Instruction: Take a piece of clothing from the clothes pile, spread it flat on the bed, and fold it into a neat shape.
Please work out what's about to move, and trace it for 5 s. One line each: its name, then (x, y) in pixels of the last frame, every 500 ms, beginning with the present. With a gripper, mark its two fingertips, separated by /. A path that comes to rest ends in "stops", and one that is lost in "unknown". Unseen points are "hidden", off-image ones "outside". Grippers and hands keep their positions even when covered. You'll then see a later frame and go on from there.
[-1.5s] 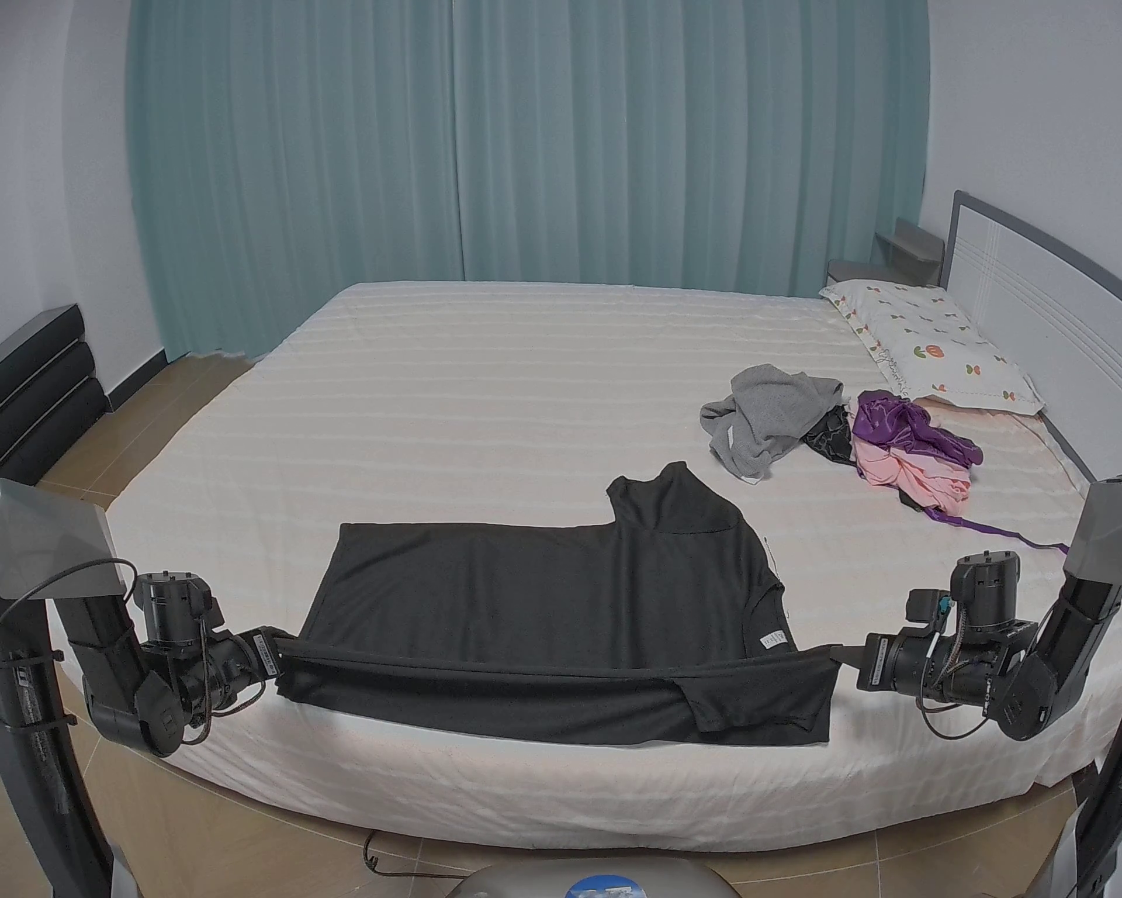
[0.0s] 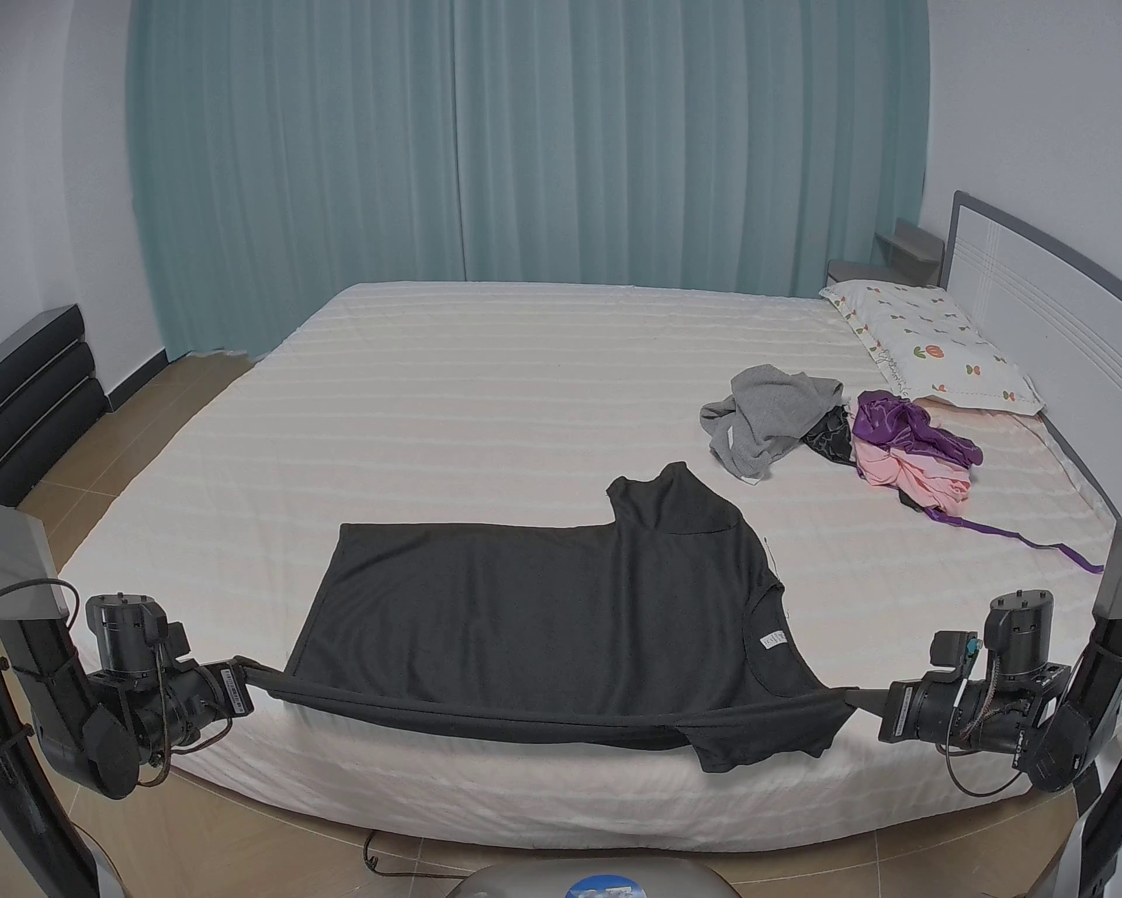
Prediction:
black T-shirt: (575, 628) (575, 625) (575, 622) (575, 622) (575, 623) (575, 623) (580, 626) (588, 632) (594, 637) stops
robot's left gripper: (234, 673)/(238, 673) (248, 643)/(251, 642) (263, 630)/(266, 630) (289, 628)/(293, 627) (293, 633)/(307, 628) (267, 637)/(323, 609) (257, 636)/(307, 597) (260, 653)/(307, 610) (268, 662)/(316, 619) (296, 657)/(351, 622) (312, 650)/(358, 622)
robot's right gripper: (851, 695)/(854, 695) (835, 669)/(838, 669) (816, 649)/(819, 649) (811, 643)/(814, 643) (796, 646)/(807, 647) (779, 620)/(823, 647) (797, 622)/(835, 662) (795, 632)/(833, 672) (797, 634)/(838, 670) (792, 653)/(835, 685) (791, 656)/(834, 687)

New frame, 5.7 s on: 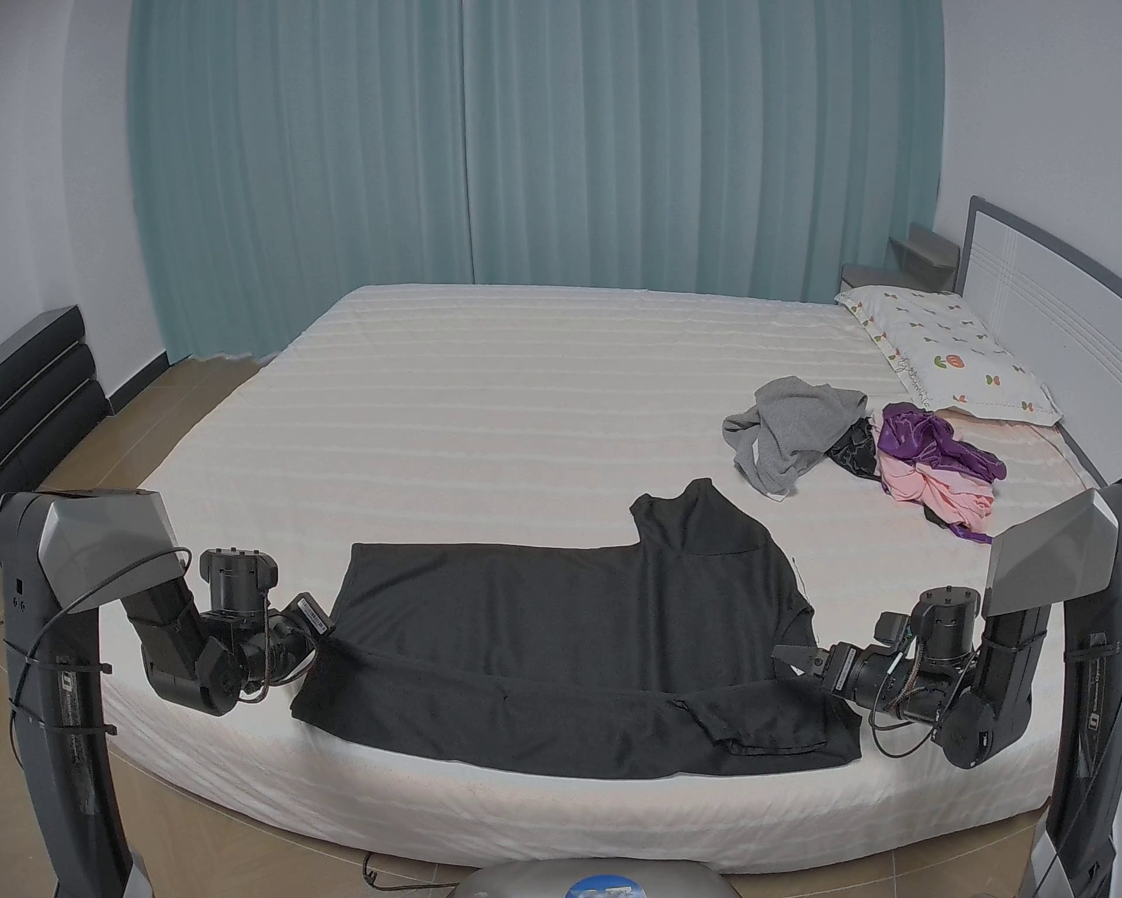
robot's left gripper: (320, 629)/(323, 626) (319, 628)/(322, 625) (319, 628)/(321, 625) (319, 627)/(322, 625) (319, 627)/(322, 624) (319, 630)/(322, 627) (307, 623)/(309, 620) (294, 622)/(297, 620) (295, 622)/(298, 619) (286, 614)/(288, 611) (295, 618)/(297, 615)
robot's right gripper: (777, 651)/(823, 669) (776, 646)/(819, 664) (776, 660)/(818, 676) (778, 663)/(821, 677) (794, 676)/(807, 680) (813, 669)/(815, 670) (830, 653)/(832, 654) (843, 635)/(845, 636) (840, 636)/(842, 637) (834, 635)/(836, 636) (843, 626)/(845, 627)

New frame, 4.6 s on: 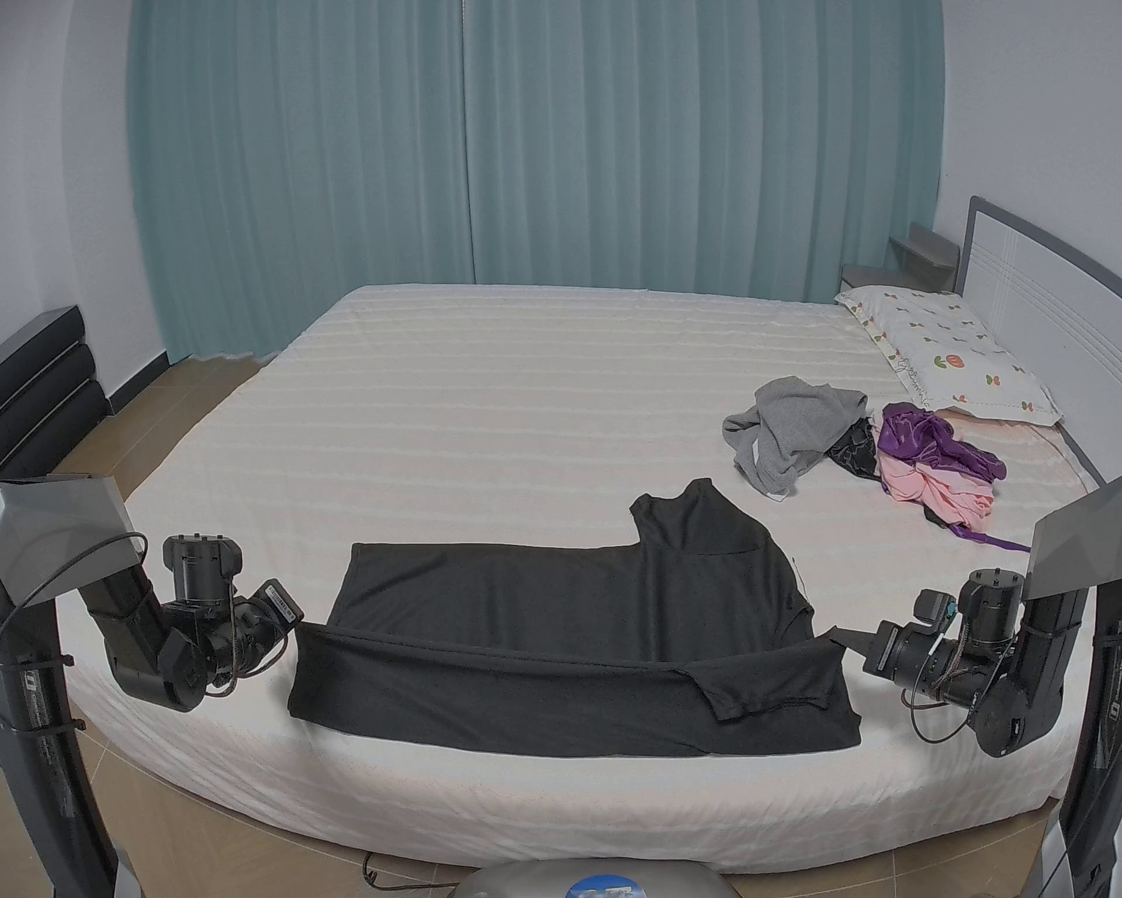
robot's left gripper: (288, 616)/(290, 613) (295, 618)/(298, 615) (305, 623)/(308, 621) (308, 637)/(317, 629) (286, 655)/(333, 611) (278, 642)/(320, 591) (277, 639)/(318, 588) (279, 617)/(321, 565) (310, 571)/(356, 528) (336, 570)/(380, 533) (359, 557)/(361, 555)
robot's right gripper: (835, 634)/(837, 635) (842, 627)/(844, 628) (825, 638)/(827, 639) (815, 652)/(819, 653) (801, 639)/(836, 662) (806, 629)/(840, 656) (806, 630)/(840, 658) (807, 631)/(840, 660) (805, 634)/(836, 667) stops

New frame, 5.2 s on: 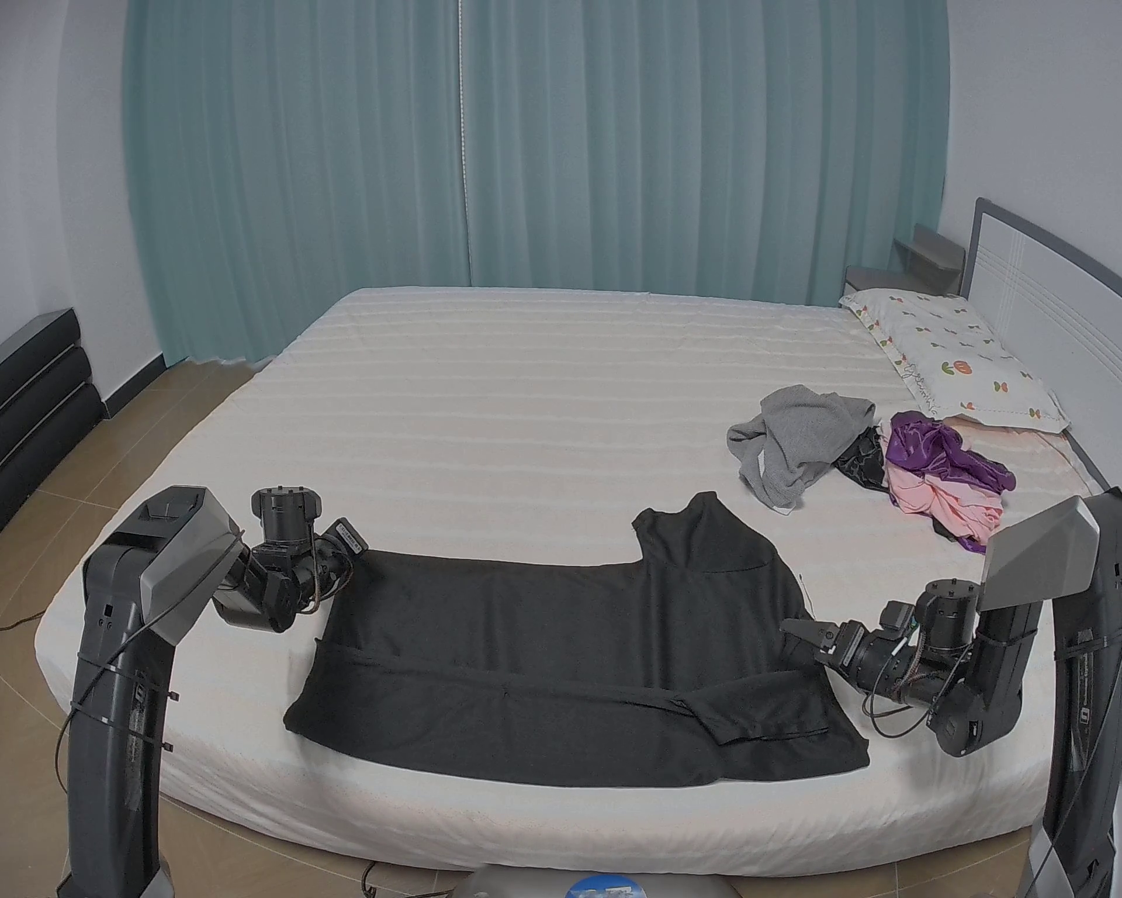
robot's left gripper: (353, 547)/(355, 545) (346, 540)/(349, 537) (343, 540)/(346, 538) (343, 543)/(345, 540) (337, 541)/(339, 538) (324, 527)/(326, 524) (322, 528)/(325, 525) (323, 531)/(325, 529) (322, 533)/(324, 530) (312, 523)/(314, 520) (309, 519)/(311, 516)
robot's right gripper: (786, 626)/(819, 657) (751, 550)/(796, 576) (735, 526)/(787, 548) (742, 540)/(779, 556) (774, 544)/(777, 545) (786, 543)/(789, 544) (748, 540)/(795, 564) (747, 544)/(780, 560) (772, 552)/(775, 554) (785, 523)/(788, 524) (796, 520)/(799, 522)

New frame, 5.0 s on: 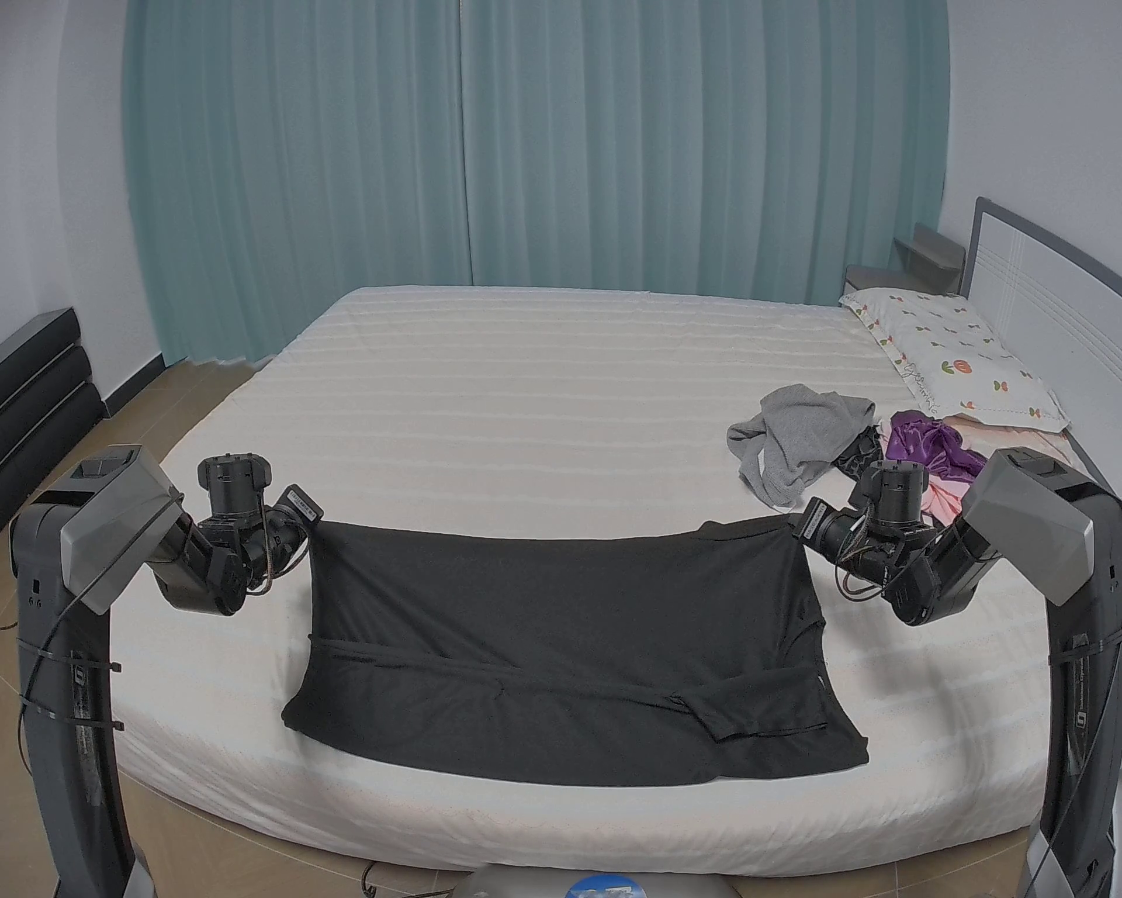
black T-shirt: (577, 647) (577, 647) (577, 659) (577, 662) (577, 665) (577, 668) (578, 677) (579, 686) (580, 692) stops
robot's left gripper: (309, 519)/(311, 516) (308, 521)/(310, 518) (303, 538)/(305, 536) (303, 522)/(306, 519) (319, 542)/(321, 539) (317, 560)/(320, 557) (306, 564)/(308, 562) (296, 595)/(298, 593) (291, 622)/(293, 620) (283, 650)/(292, 643) (263, 653)/(308, 611)
robot's right gripper: (796, 520)/(799, 522) (799, 522)/(802, 524) (803, 552)/(806, 554) (805, 534)/(807, 535) (786, 552)/(788, 553) (795, 563)/(798, 564) (805, 573)/(808, 575) (821, 609)/(824, 610) (826, 667)/(829, 668) (831, 682)/(835, 683) (802, 625)/(846, 641)

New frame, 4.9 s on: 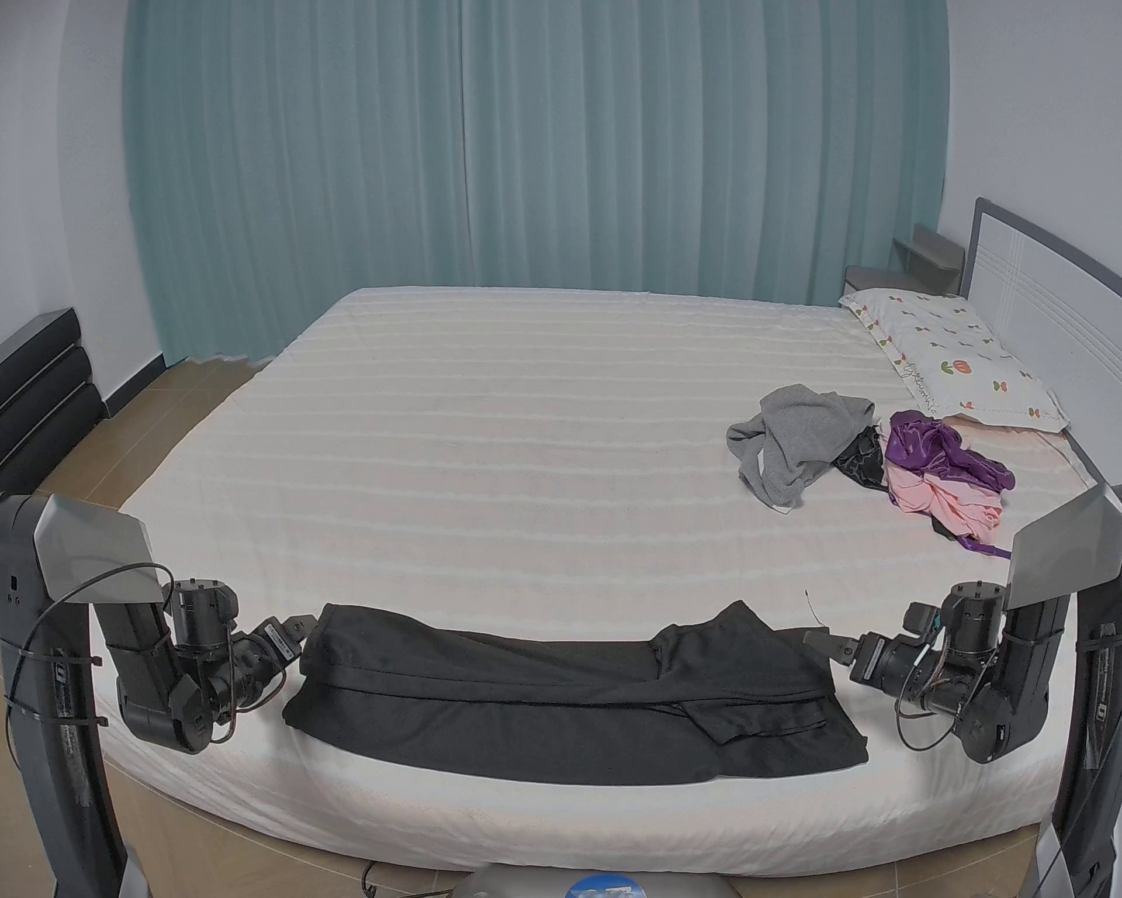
robot's left gripper: (264, 663)/(312, 623) (261, 640)/(304, 593) (261, 642)/(303, 595) (261, 648)/(304, 601) (267, 666)/(312, 621) (283, 666)/(331, 624) (308, 642)/(311, 639) (301, 619)/(304, 616) (301, 619)/(304, 616) (302, 590)/(305, 588) (301, 531)/(303, 528)
robot's right gripper: (808, 639)/(852, 655) (764, 653)/(814, 664) (774, 656)/(793, 659) (815, 667)/(818, 667) (805, 670)/(835, 678) (800, 652)/(848, 685) (791, 660)/(844, 695) (785, 665)/(838, 700) (810, 682)/(814, 684) (812, 633)/(815, 635) (812, 542)/(815, 545)

